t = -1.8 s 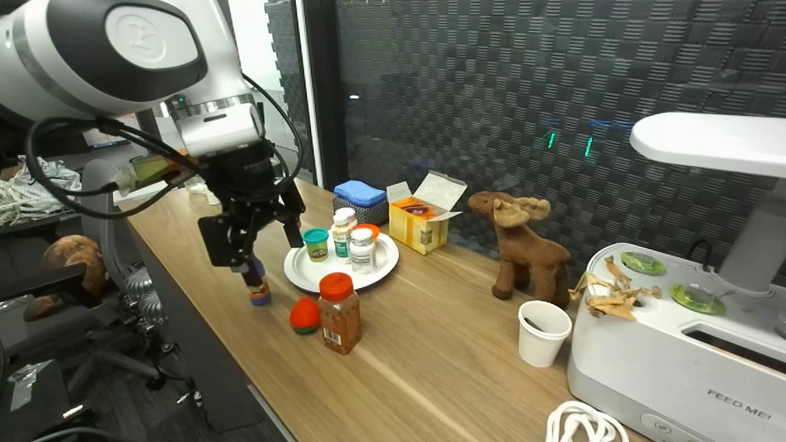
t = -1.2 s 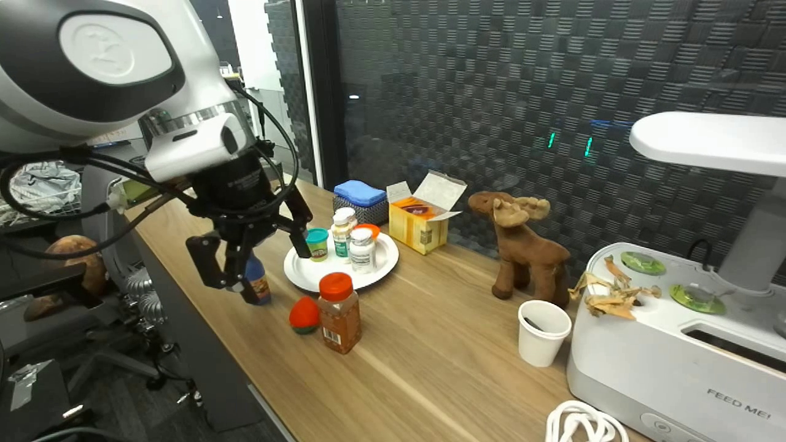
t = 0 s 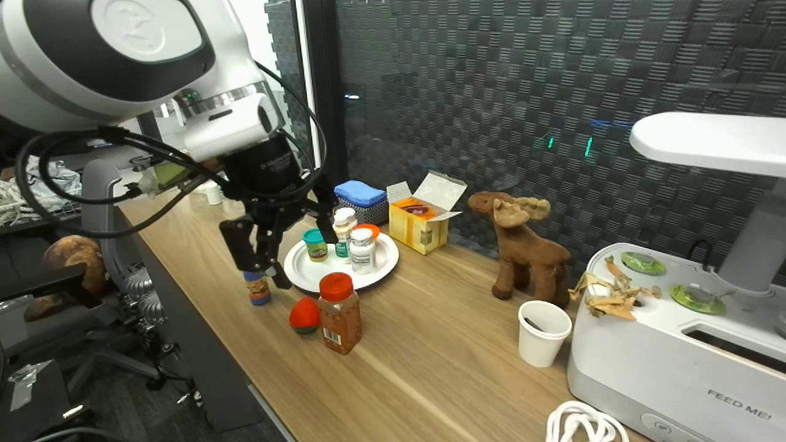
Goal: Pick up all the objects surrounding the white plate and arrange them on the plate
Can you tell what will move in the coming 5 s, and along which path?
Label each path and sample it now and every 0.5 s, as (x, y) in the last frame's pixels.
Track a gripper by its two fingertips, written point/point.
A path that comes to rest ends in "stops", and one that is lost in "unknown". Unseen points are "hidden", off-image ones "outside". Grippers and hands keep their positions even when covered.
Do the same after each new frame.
spice jar with red lid: (339, 314) (339, 314) (340, 314) (340, 309) (333, 271) (330, 242) (334, 247) (341, 254) stops
gripper: (287, 285)/(330, 244) (304, 293)/(345, 254) (314, 303)/(346, 272) (321, 300)/(343, 280) (316, 243)/(336, 226) (310, 223)/(325, 208) (320, 232)/(330, 218) (332, 243)/(342, 229) (334, 244)/(344, 229) (330, 235)/(351, 207) (302, 218)/(329, 189)

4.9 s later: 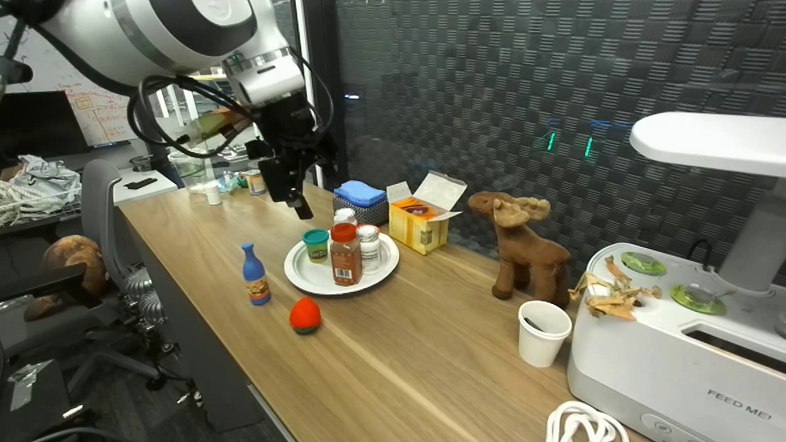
red plush strawberry: (305, 316) (305, 316) (305, 316) (305, 316) (305, 316) (305, 315) (307, 312) (309, 305) (309, 287) (308, 270) (306, 259)
gripper: (309, 217)/(335, 188) (266, 240)/(299, 210) (257, 276)/(286, 241) (268, 304)/(292, 265) (273, 330)/(297, 290) (290, 334)/(312, 295) (301, 330)/(313, 309) (304, 322)/(319, 300) (303, 293)/(318, 274) (305, 278)/(318, 260) (301, 273)/(313, 255)

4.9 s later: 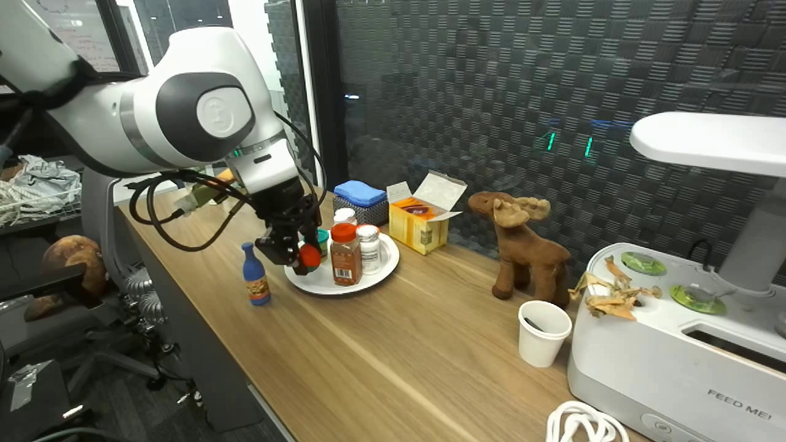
gripper: (303, 272)/(315, 254) (300, 277)/(312, 259) (308, 271)/(320, 251) (309, 270)/(330, 236) (320, 255)/(340, 219) (292, 246)/(315, 211) (237, 231)/(258, 203) (233, 220)/(239, 192) (232, 222)/(238, 194) (230, 226)/(231, 201) (240, 238)/(236, 212)

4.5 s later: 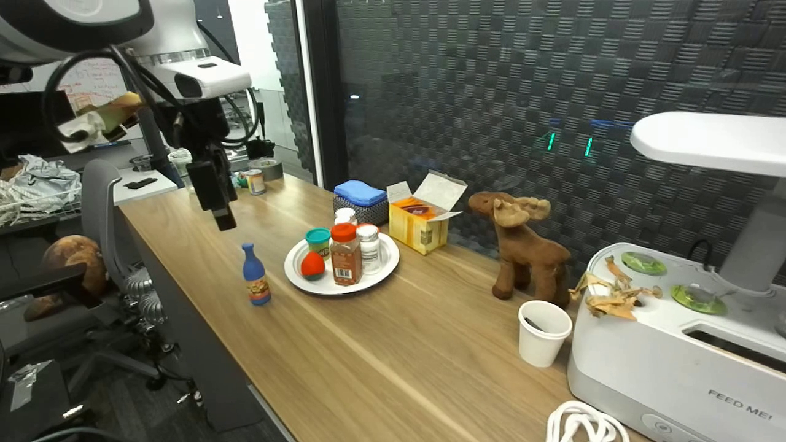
blue toy bottle: (255, 276) (255, 276) (255, 276) (255, 276) (255, 276) (258, 257) (270, 237) (280, 235) (285, 235) (297, 234) (303, 241)
gripper: (229, 227)/(231, 201) (241, 239)/(238, 213) (251, 256)/(247, 228) (252, 263)/(250, 242) (253, 259)/(253, 253) (255, 242)/(254, 236) (270, 219)/(269, 215) (285, 221)/(283, 217) (284, 217)/(282, 213) (300, 216)/(298, 212) (302, 222)/(300, 218)

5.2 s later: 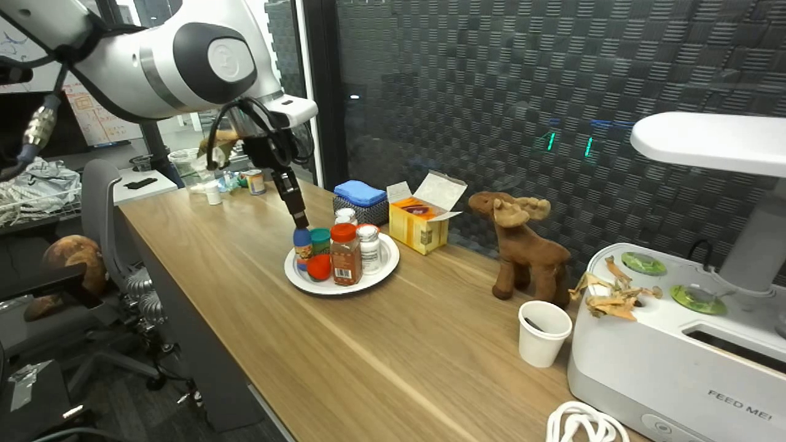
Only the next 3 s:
gripper: (303, 226)/(301, 222) (309, 229)/(307, 225) (309, 229)/(307, 225) (309, 232)/(305, 225) (311, 233)/(303, 214) (309, 221)/(301, 203) (255, 179)/(250, 172)

